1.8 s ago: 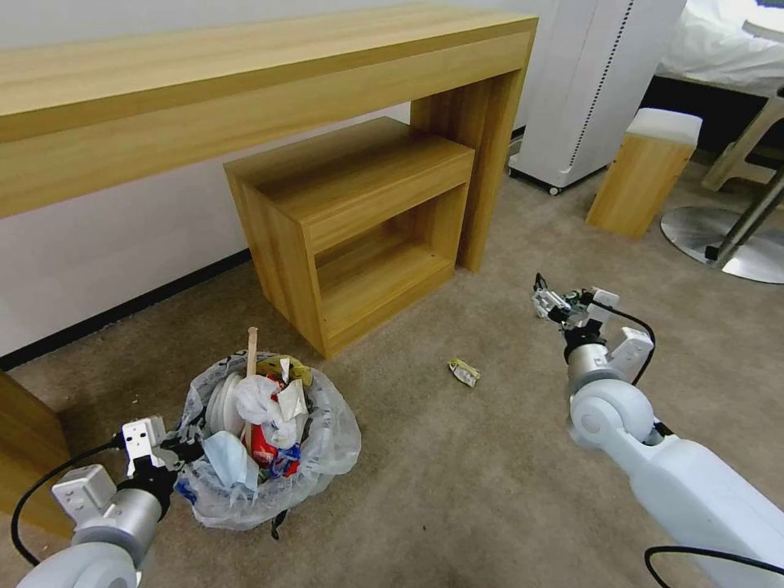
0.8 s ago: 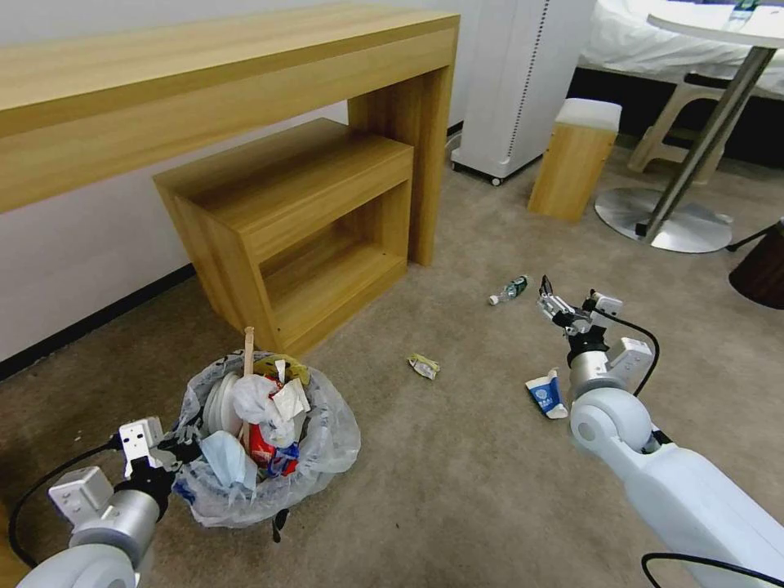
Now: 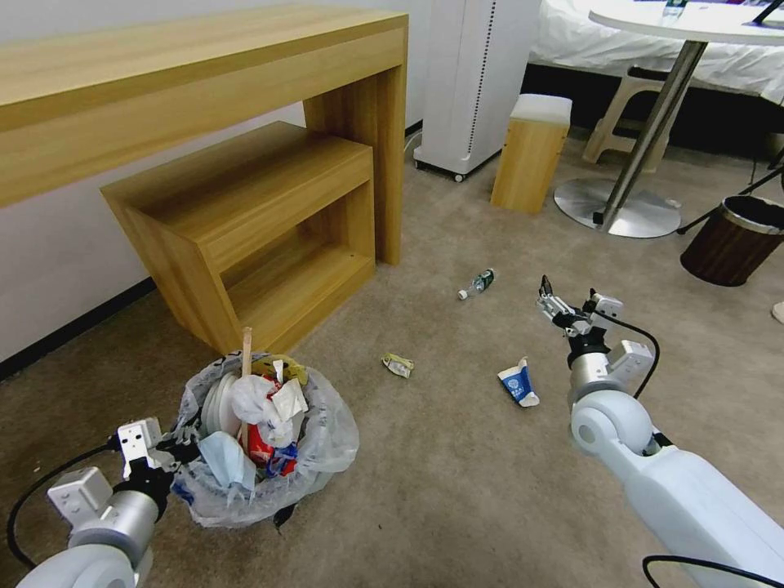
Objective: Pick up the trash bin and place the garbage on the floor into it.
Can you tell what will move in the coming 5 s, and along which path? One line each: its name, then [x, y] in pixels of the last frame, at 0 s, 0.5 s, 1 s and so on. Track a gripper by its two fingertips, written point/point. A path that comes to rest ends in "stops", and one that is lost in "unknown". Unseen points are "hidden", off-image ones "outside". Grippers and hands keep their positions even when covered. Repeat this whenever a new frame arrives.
trash bin with plastic liner: [268, 441] [255, 442] [254, 442] [255, 441] [258, 443] [263, 461] [274, 474] [282, 485] [281, 483] [279, 479] [277, 477]
blue paper cup: [519, 383] [521, 385] [528, 409] [533, 428] [537, 442] [540, 448] stops
crumpled yellow wrapper: [398, 365] [399, 365] [399, 387] [401, 404] [401, 418] stops
plastic bottle with green label: [478, 284] [480, 284] [484, 299] [486, 310] [489, 319] stops
robot's left gripper: [200, 413]/[200, 413] [188, 416]/[189, 415] [187, 416]/[187, 416] [187, 416]/[188, 415] [191, 417]/[191, 417] [197, 429]/[198, 429] [208, 438]/[209, 438] [221, 445]/[222, 445] [224, 442]/[225, 442] [222, 439]/[223, 438] [219, 438]/[219, 438]
robot's right gripper: [593, 291]/[545, 278] [591, 290]/[543, 278] [585, 292]/[538, 281] [583, 292]/[535, 281] [583, 292]/[535, 282] [581, 291]/[533, 281] [576, 295]/[529, 286] [576, 302]/[530, 293] [577, 301]/[531, 294] [564, 401]/[519, 392] [602, 471]/[552, 467]

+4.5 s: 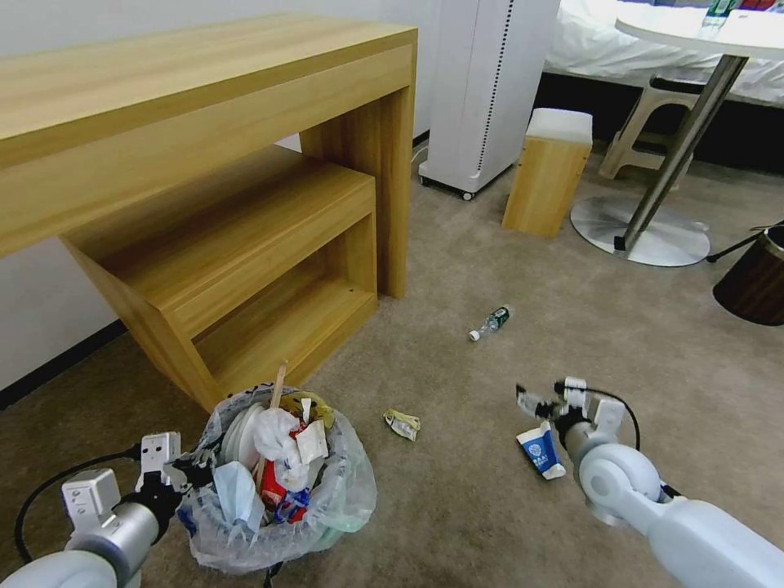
blue paper cup: [540, 448] [540, 448] [540, 448] [541, 447] [516, 409] [447, 367] [372, 398] [296, 430] [284, 442] [296, 439] [304, 434]
robot's right gripper: [564, 401]/[519, 392] [602, 471]/[552, 467] [586, 453]/[544, 452] [567, 451]/[546, 451] [538, 421]/[538, 422] [437, 301]/[437, 302] [332, 345]/[332, 345] [297, 420]/[297, 421] [301, 439]/[298, 440] [322, 414]/[298, 433] [353, 386]/[319, 407]

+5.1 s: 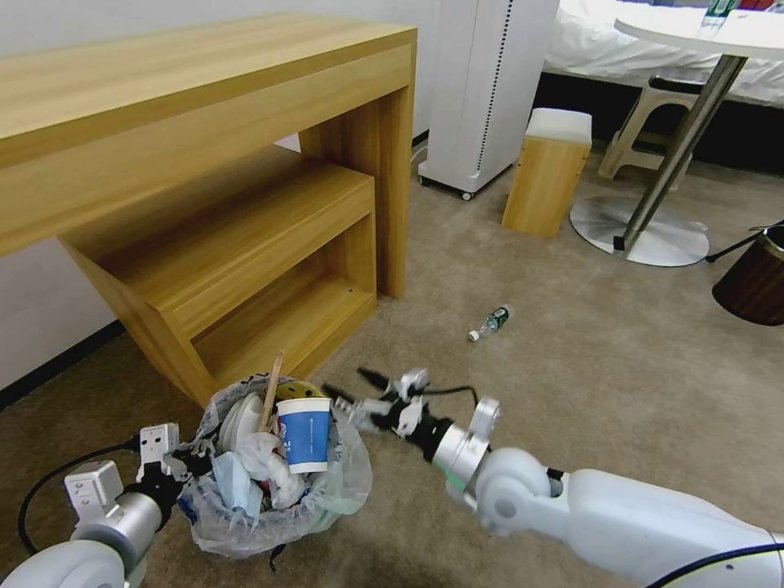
crumpled yellow wrapper: [402, 424] [402, 424] [402, 424] [402, 424] [402, 424] [402, 424] [403, 425] [413, 418] [363, 397] [270, 367] [247, 412]
robot's right gripper: [361, 372]/[327, 389] [446, 369]/[410, 363] [464, 401]/[427, 397] [462, 412]/[425, 414] [462, 407]/[428, 417] [434, 411]/[406, 427] [410, 417]/[393, 430] [424, 423]/[421, 425] [393, 359]/[393, 359] [270, 348]/[270, 348] [256, 414]/[256, 414]

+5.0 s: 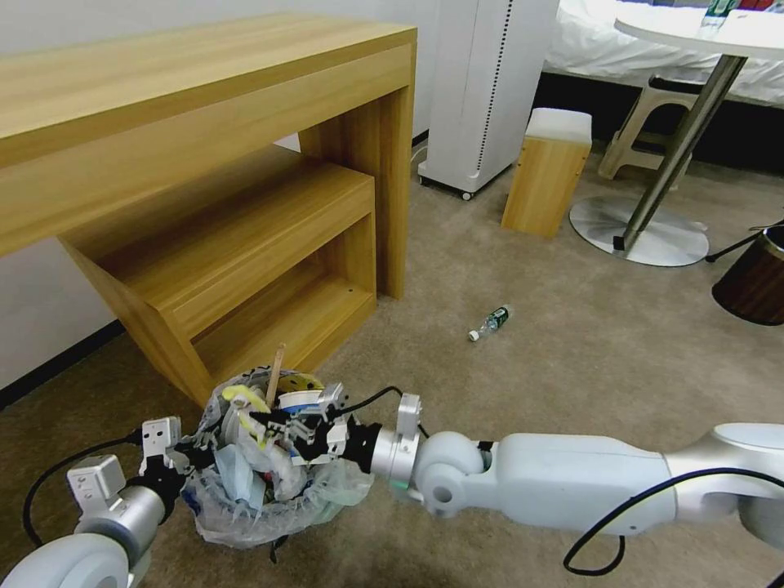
trash bin with plastic liner: [278, 458] [277, 458] [275, 462] [274, 466] [272, 470] [275, 477] [276, 480] stops
blue paper cup: [305, 426] [306, 424] [305, 428] [304, 433] [303, 437] [308, 445] [309, 450] [307, 451] stops
crumpled yellow wrapper: [247, 412] [243, 437] [248, 459] [254, 480] [261, 501] [264, 509] [264, 513] [261, 515] [261, 519] stops
plastic bottle with green label: [491, 322] [491, 322] [491, 322] [491, 322] [491, 322] [491, 322] [484, 321] [467, 319] [450, 316] [429, 314] [423, 314]
robot's left gripper: [222, 421]/[222, 421] [221, 420]/[222, 420] [221, 423]/[222, 423] [218, 429]/[219, 429] [215, 432]/[216, 432] [222, 439]/[223, 439] [220, 441]/[220, 441] stops
robot's right gripper: [256, 414]/[256, 414] [247, 440]/[242, 444] [278, 408]/[252, 429] [289, 365]/[249, 391] [329, 304]/[289, 316] [456, 288]/[415, 289] [532, 309]/[488, 302] [542, 315]/[498, 309] [538, 316]/[494, 310] [541, 318]/[498, 312] [545, 322]/[501, 316]

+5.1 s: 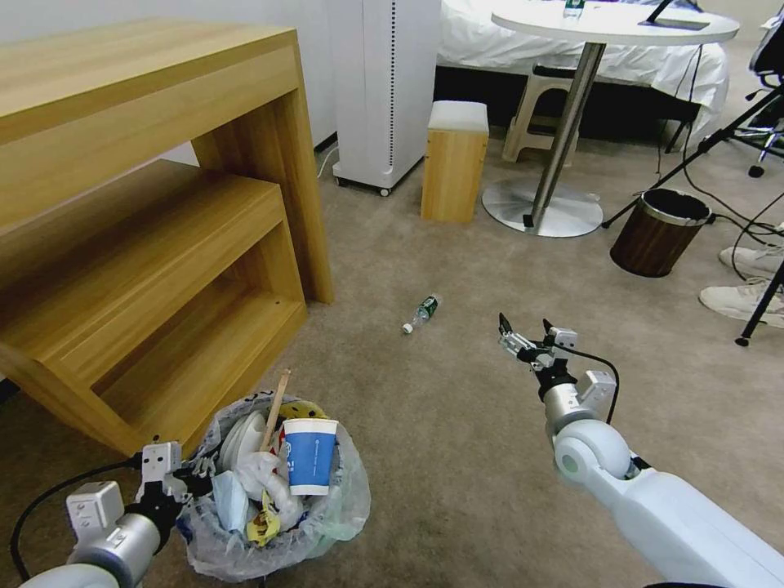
blue paper cup: [310, 456] [310, 456] [308, 454] [307, 453] [307, 453] [315, 459] [321, 468] stops
plastic bottle with green label: [423, 314] [420, 320] [422, 332] [424, 349] [425, 370] [428, 381] [426, 383] [427, 392] [428, 400] stops
robot's right gripper: [546, 321]/[502, 316] [544, 320]/[501, 315] [540, 320]/[497, 316] [538, 320]/[495, 317] [536, 321]/[493, 318] [533, 320]/[490, 317] [531, 320]/[489, 318] [527, 322]/[485, 320] [500, 343]/[464, 328] [468, 383]/[438, 362] [455, 407]/[425, 386]

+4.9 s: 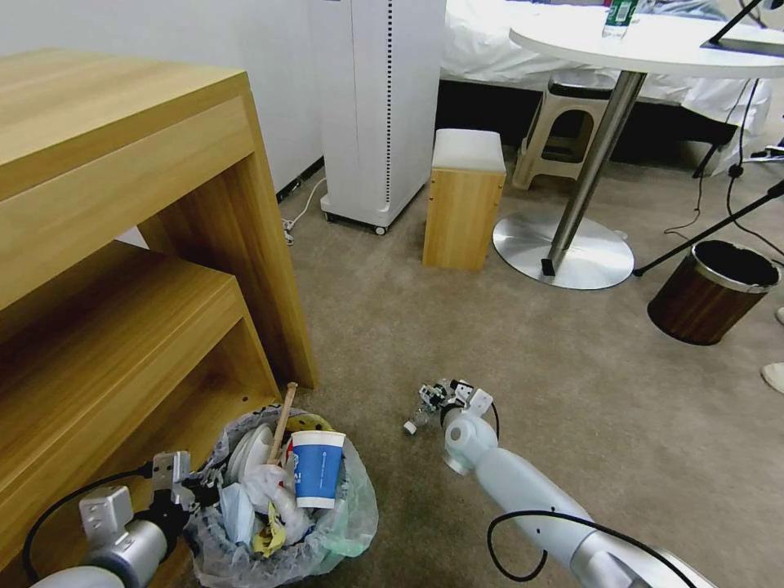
crumpled yellow wrapper: [270, 533] [272, 535] [272, 532] [271, 528] [271, 524] [272, 519] [272, 517] [270, 513] [267, 516] [265, 521] [267, 528]
plastic bottle with green label: [429, 405] [429, 407] [411, 403] [364, 386] [317, 370] [285, 429] [290, 454] [287, 461] [285, 468] [283, 475] [284, 479]
robot's left gripper: [229, 459]/[229, 459] [230, 460]/[231, 460] [230, 458]/[230, 458] [225, 461]/[226, 461] [229, 448]/[230, 448] [230, 443]/[230, 443] [232, 445]/[233, 445] [235, 445]/[235, 445] [234, 447]/[235, 447] [227, 456]/[228, 456] [234, 465]/[234, 464]
robot's right gripper: [455, 405]/[425, 385] [452, 406]/[429, 392] [437, 402]/[432, 400] [455, 339]/[452, 338] [331, 304]/[328, 305] [284, 420]/[280, 422] [293, 433]/[289, 434] [295, 432]/[278, 439] [302, 417]/[260, 433] [304, 361]/[257, 374] [367, 278]/[326, 276]

